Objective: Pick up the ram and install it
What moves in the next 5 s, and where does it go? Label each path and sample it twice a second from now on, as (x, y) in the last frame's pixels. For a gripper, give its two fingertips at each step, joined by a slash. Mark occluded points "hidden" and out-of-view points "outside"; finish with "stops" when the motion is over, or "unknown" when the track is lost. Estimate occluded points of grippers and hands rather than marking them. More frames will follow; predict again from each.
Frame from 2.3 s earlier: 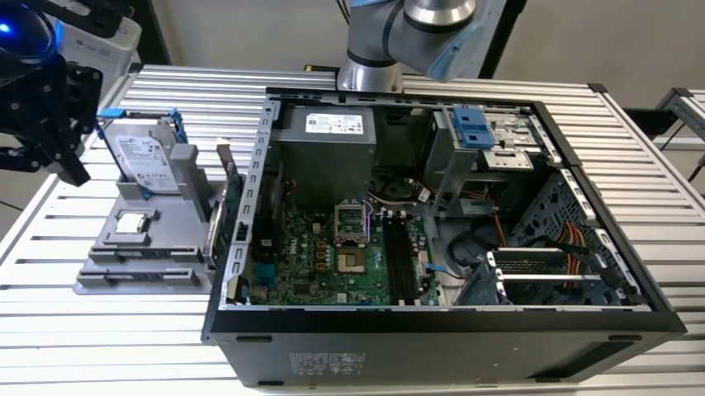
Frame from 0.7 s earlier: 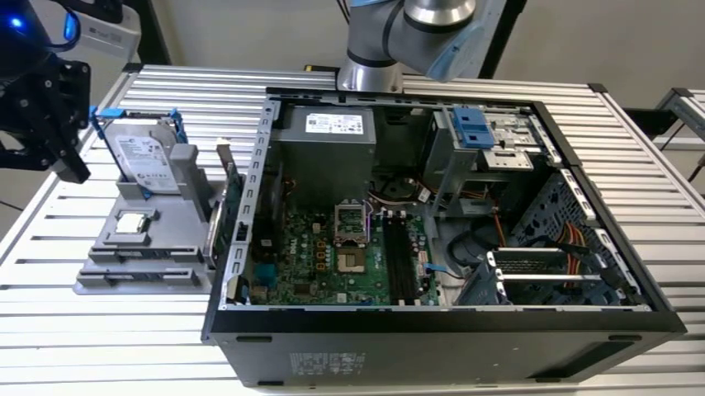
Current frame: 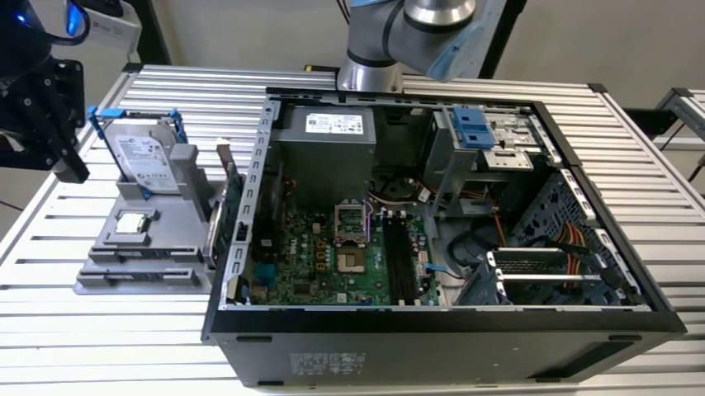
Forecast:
gripper: (76, 177)/(76, 177) (75, 178)/(75, 178) (74, 178)/(74, 178) (74, 178)/(74, 178) (74, 178)/(74, 178) (79, 141)/(55, 203) (79, 138)/(54, 205) (79, 138)/(54, 205) (79, 138)/(54, 205) (82, 138)/(53, 206) (86, 140)/(53, 208)

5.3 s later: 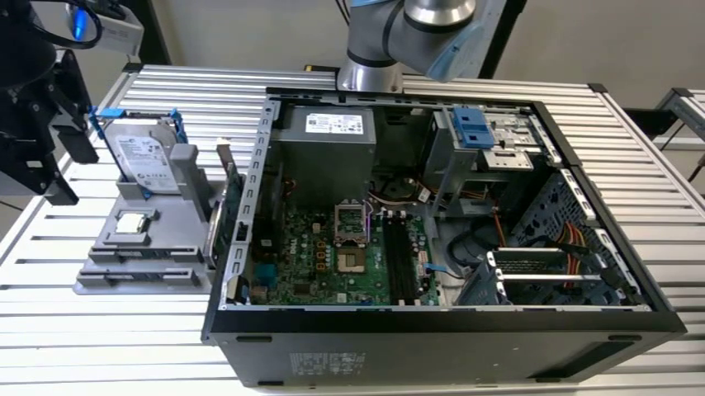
gripper: (87, 142)/(54, 209) (90, 146)/(56, 213) (94, 148)/(61, 214) (98, 151)/(64, 217) (101, 154)/(66, 219) (103, 155)/(69, 220) (105, 158)/(72, 223) (107, 160)/(74, 225) (107, 162)/(75, 226) (109, 164)/(77, 228) (110, 167)/(79, 231)

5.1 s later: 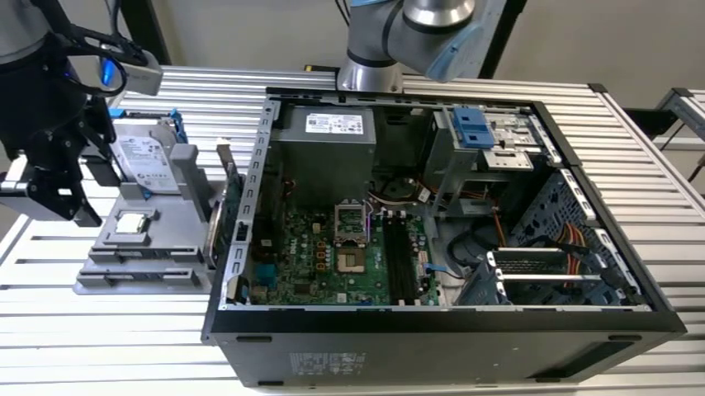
gripper: (111, 167)/(79, 231) (113, 171)/(82, 235) (116, 175)/(86, 239) (118, 180)/(89, 243) (121, 184)/(92, 246) (122, 187)/(95, 250) (124, 190)/(97, 253) (125, 194)/(99, 257) (127, 197)/(100, 260) (128, 201)/(103, 263) (130, 204)/(104, 266)

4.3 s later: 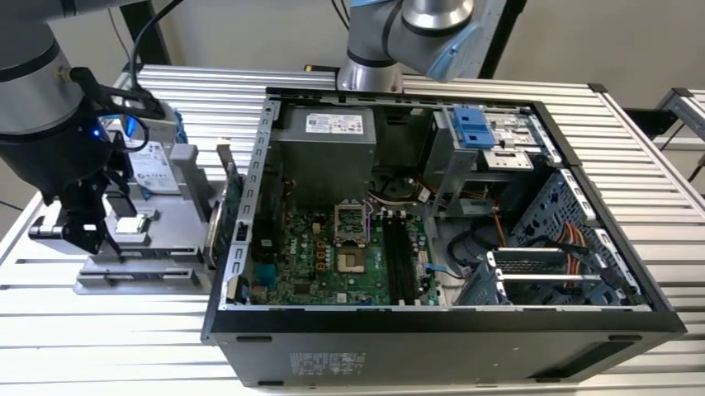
gripper: (128, 199)/(102, 262) (129, 203)/(103, 265) (131, 206)/(105, 268) (132, 209)/(107, 271) (134, 212)/(109, 274) (135, 215)/(110, 276) (137, 218)/(112, 279) (138, 221)/(114, 282) (140, 224)/(116, 285) (140, 227)/(117, 288) (142, 230)/(119, 291)

